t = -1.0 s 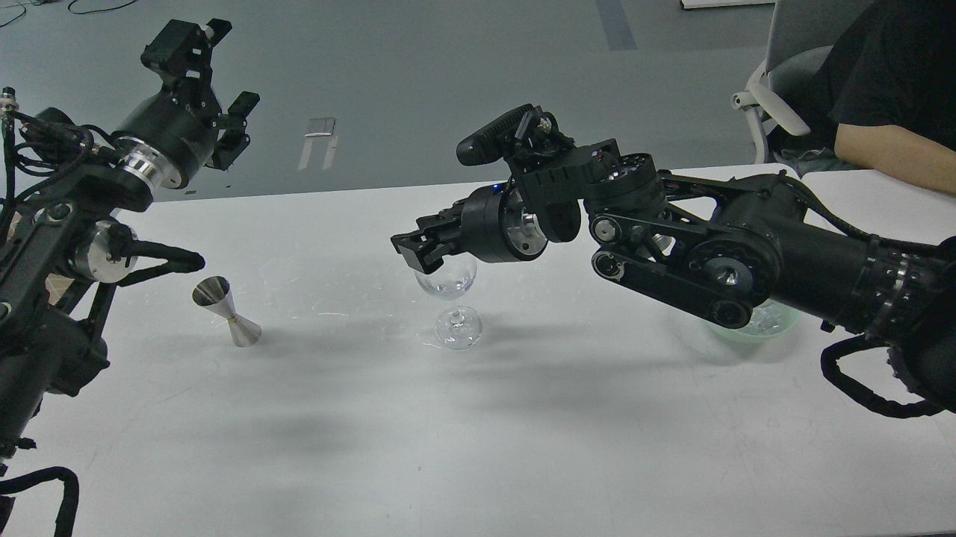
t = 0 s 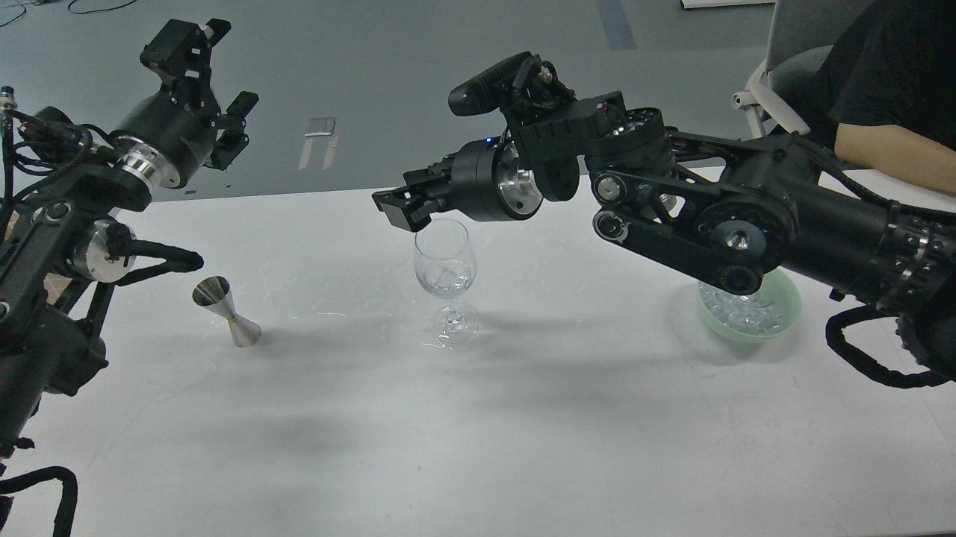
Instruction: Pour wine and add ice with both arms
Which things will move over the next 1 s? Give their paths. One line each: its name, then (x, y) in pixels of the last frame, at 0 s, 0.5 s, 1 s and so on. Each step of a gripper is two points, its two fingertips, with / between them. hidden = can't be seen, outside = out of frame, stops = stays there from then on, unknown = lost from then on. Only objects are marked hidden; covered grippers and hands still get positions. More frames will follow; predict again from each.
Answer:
robot's left gripper: (222, 23)/(250, 90) (231, 29)/(260, 95) (221, 52)/(266, 111)
robot's right gripper: (366, 173)/(403, 150) outside outside

